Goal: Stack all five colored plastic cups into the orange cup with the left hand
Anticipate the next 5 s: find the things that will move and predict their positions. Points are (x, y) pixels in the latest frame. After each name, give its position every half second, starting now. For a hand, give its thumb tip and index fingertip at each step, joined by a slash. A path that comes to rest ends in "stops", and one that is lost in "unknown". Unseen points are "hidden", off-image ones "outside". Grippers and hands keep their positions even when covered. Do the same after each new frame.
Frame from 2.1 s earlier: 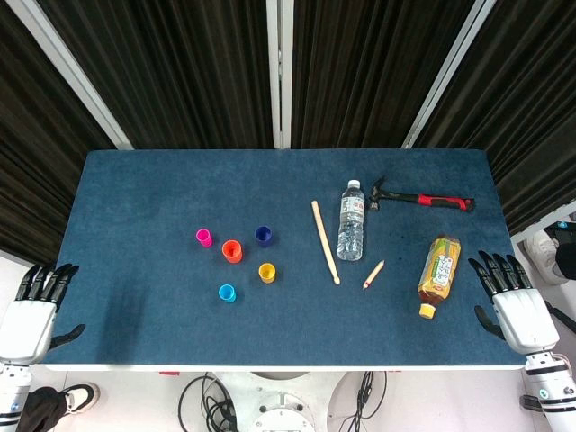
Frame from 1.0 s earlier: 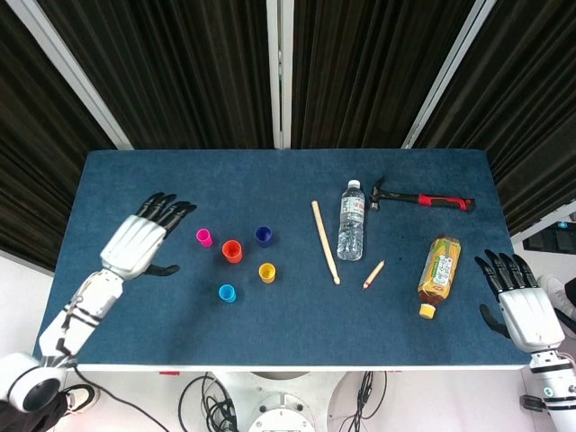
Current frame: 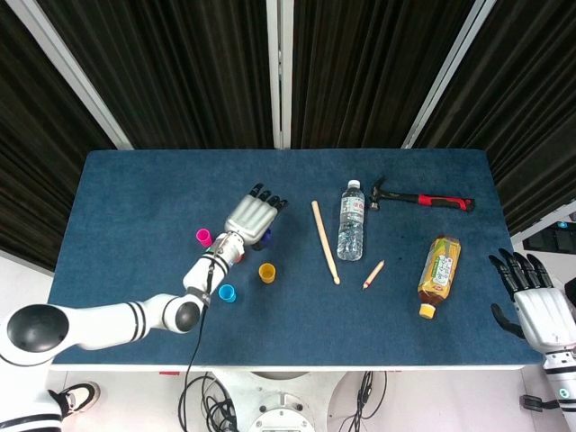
dark blue plastic cup: (264, 236) (264, 236) (264, 236) (264, 236) (266, 233) (248, 235) (233, 244) (232, 249) (232, 250) hidden (232, 250)
left robot hand: (261, 247)/(287, 202) (261, 247)/(281, 207) (261, 246)/(279, 217) (261, 243)/(275, 222) (263, 242)/(280, 220) (246, 244)/(265, 219) (230, 253)/(248, 228) (230, 256)/(249, 230) (238, 265)/(261, 234) (258, 280)/(284, 251) (264, 284)/(285, 257)
right robot hand: (492, 304)/(490, 257) (499, 305)/(496, 257) (502, 304)/(500, 256) (504, 304)/(502, 256) (505, 304)/(503, 256) (498, 306)/(494, 257) (498, 307)/(495, 260) (500, 307)/(497, 259) (500, 307)/(496, 258) (502, 307)/(499, 258) (505, 307)/(503, 258)

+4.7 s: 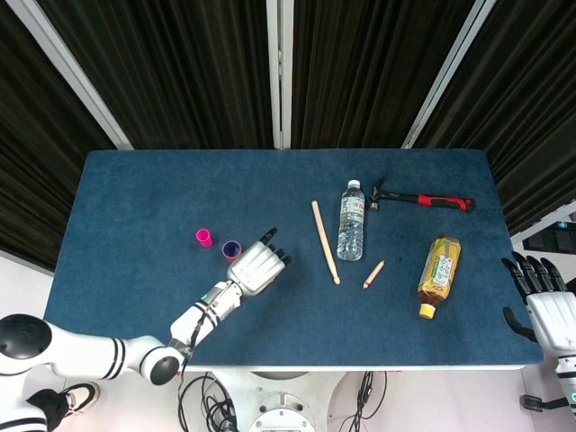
yellow plastic cup: (267, 273) (267, 273) (267, 273) (267, 273) (264, 260) (246, 247) (233, 247) hidden (231, 249) stops
left robot hand: (265, 285)/(291, 259) (263, 283)/(282, 256) (263, 283)/(281, 260) (263, 281)/(281, 262) (260, 268)/(280, 247) (243, 256)/(263, 231) (231, 256)/(250, 231) (230, 260)/(254, 227) (215, 285)/(236, 248) (213, 310)/(234, 274) (220, 311)/(240, 278)

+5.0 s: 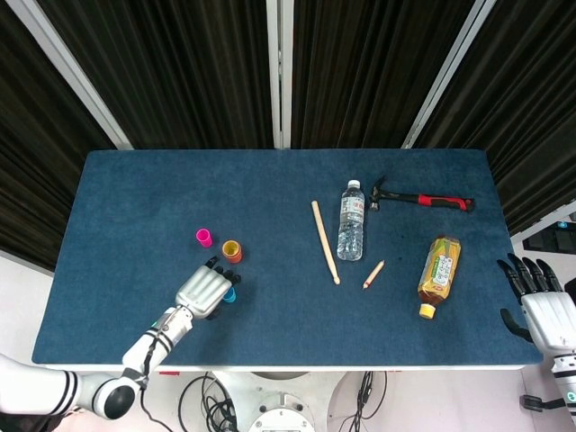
light blue plastic cup: (227, 293) (225, 296) (226, 289) (226, 264) (229, 250) stops
left robot hand: (220, 311)/(240, 278) (220, 307)/(237, 281) (222, 299)/(237, 272) (222, 274)/(235, 245) (228, 261)/(239, 233) (227, 259)/(238, 231) (223, 254)/(235, 225) (208, 245)/(220, 210) (203, 247)/(214, 217) (203, 248)/(213, 222) (201, 247)/(211, 222)

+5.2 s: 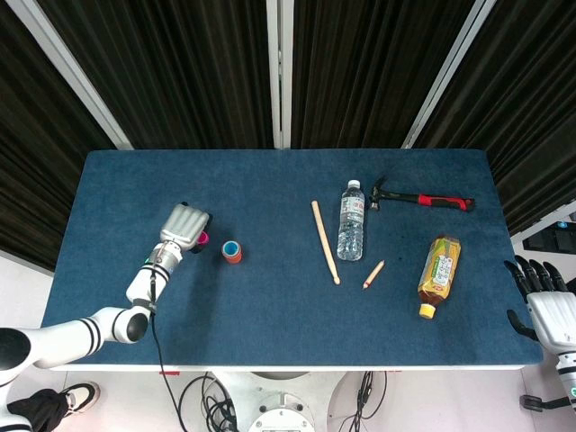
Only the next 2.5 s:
pink plastic cup: (202, 238) (207, 232) (223, 247) (227, 247) (231, 248) (231, 248)
left robot hand: (201, 247)/(211, 220) (208, 241)/(215, 214) (222, 257)/(232, 229) (226, 257)/(235, 229) (193, 260)/(203, 213) (145, 266)/(146, 212)

